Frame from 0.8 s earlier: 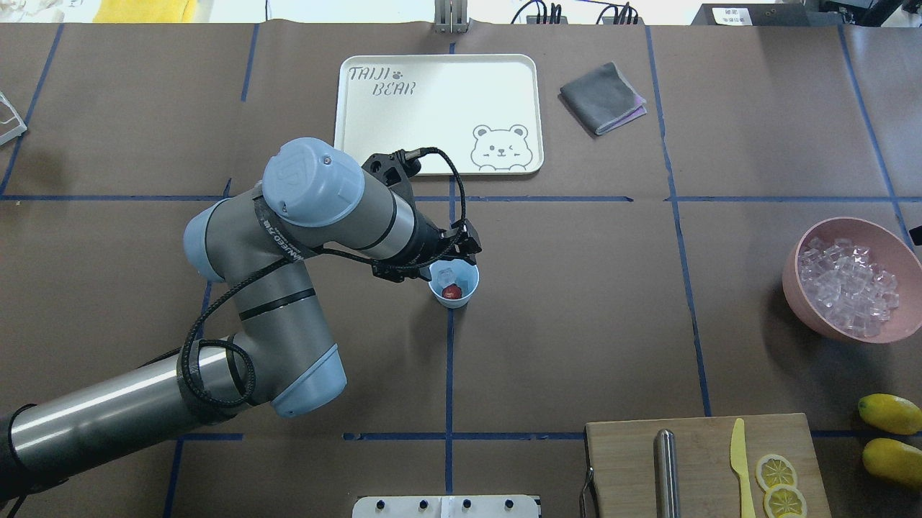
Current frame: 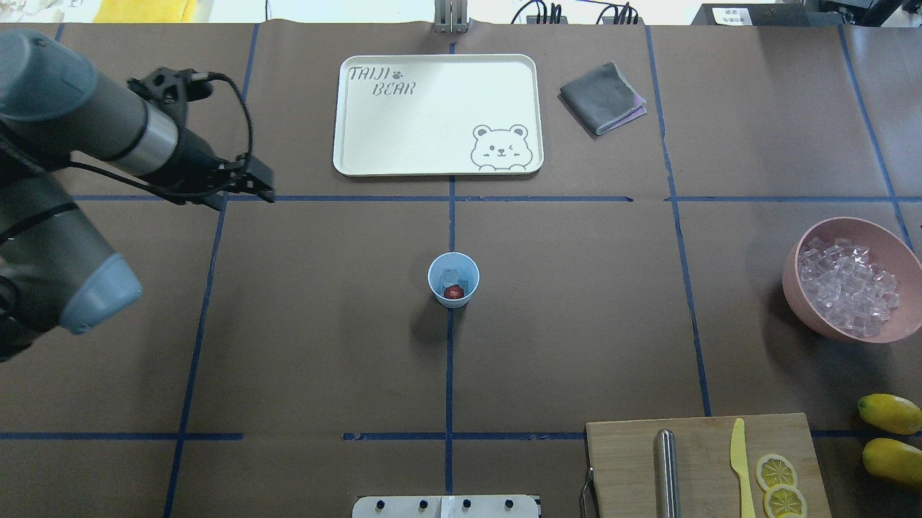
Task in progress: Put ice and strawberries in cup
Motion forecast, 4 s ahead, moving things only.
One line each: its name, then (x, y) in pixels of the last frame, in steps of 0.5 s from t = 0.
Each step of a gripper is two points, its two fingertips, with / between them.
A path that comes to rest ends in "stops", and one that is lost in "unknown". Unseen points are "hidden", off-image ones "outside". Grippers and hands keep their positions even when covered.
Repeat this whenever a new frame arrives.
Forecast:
robot's left gripper: (226, 207)/(273, 200) outside/(20, 176) outside outside outside outside outside outside outside

